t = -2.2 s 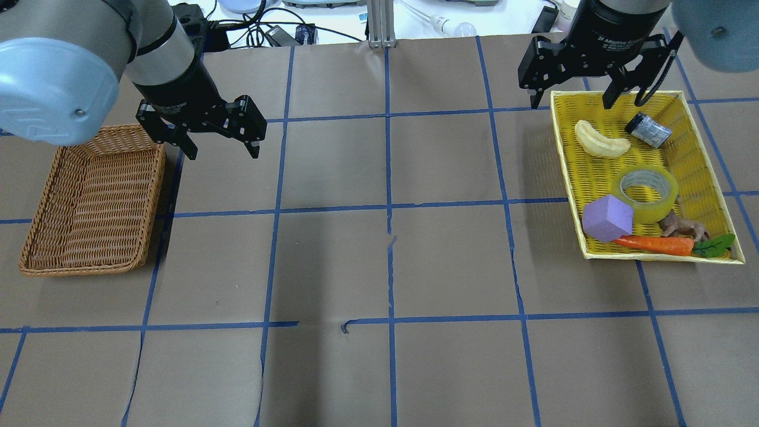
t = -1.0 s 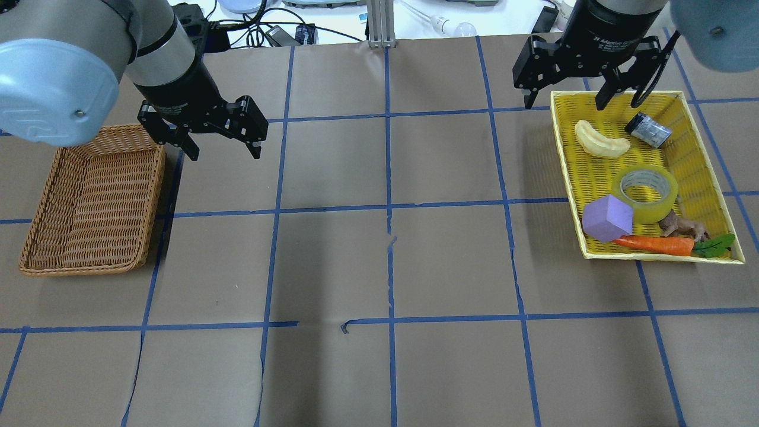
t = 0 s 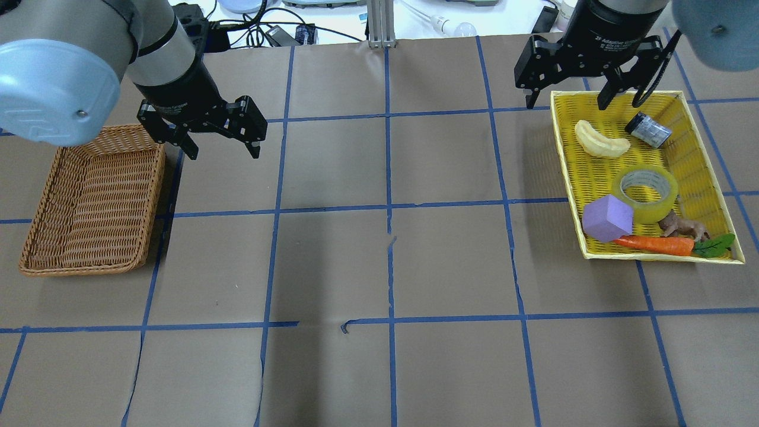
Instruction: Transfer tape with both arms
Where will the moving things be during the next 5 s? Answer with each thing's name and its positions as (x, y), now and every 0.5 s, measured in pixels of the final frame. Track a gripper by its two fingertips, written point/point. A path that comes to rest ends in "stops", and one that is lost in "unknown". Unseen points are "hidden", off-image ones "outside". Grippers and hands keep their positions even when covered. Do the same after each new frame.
yellow tape roll: (645, 193) (645, 193) (645, 193) (645, 193) (645, 193) (645, 193) (645, 193) (645, 178) (644, 160) (644, 141) (570, 153)
robot's right gripper: (531, 103)/(597, 105) (532, 104)/(598, 105) (533, 105)/(599, 106) (536, 104)/(602, 104) (578, 107)/(640, 101) (637, 129)/(689, 117) (647, 172)/(693, 161) (645, 196)/(677, 187) (662, 182)/(672, 179) (669, 143)/(680, 140) (603, 111)/(614, 108)

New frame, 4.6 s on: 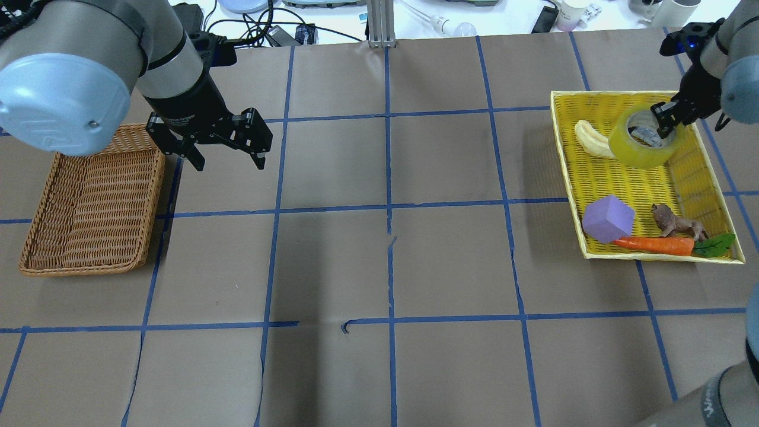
yellow tape roll: (644, 136) (543, 159) (442, 182) (391, 232) (385, 246) (384, 248) (384, 248) (384, 248) (384, 248) (384, 248) (380, 243)
robot's left gripper: (204, 166)/(260, 164) (203, 165)/(258, 163) (203, 165)/(258, 163) (203, 166)/(259, 164) (204, 166)/(259, 164) (212, 169)/(266, 165) (277, 183)/(329, 180) (329, 219)/(376, 217) (335, 236)/(379, 235) (338, 242)/(381, 241) (351, 243)/(374, 242)
robot's right gripper: (662, 131)/(672, 129) (567, 112)/(578, 110) (454, 165)/(464, 163) (410, 226)/(419, 224) (394, 242)/(413, 236) (396, 187)/(440, 177) (469, 113)/(525, 111) (522, 108)/(583, 110) stops

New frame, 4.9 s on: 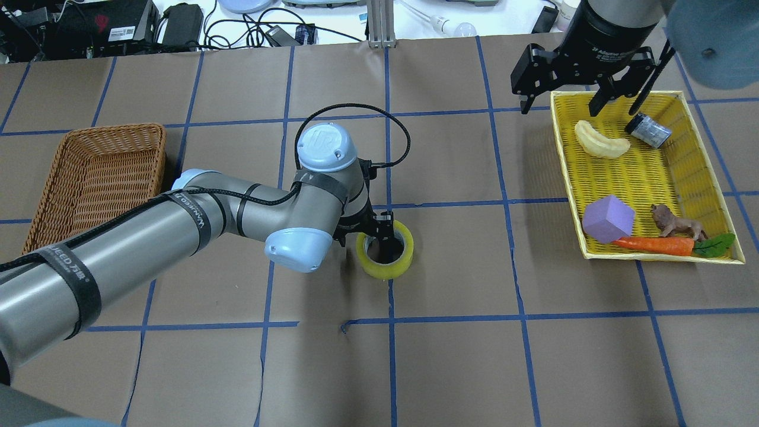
yellow tape roll: (384, 248) (361, 223) (290, 186) (184, 179) (130, 188) (107, 200) (103, 206) stops
robot's left gripper: (346, 242)/(378, 241) (344, 232)/(354, 231) (265, 188)/(275, 187) (149, 177)/(159, 177) (91, 187)/(101, 187) (72, 200)/(81, 201) (64, 183)/(90, 187) (83, 130)/(129, 132) (149, 134)/(201, 130) (179, 147)/(235, 147) (189, 152)/(245, 154)

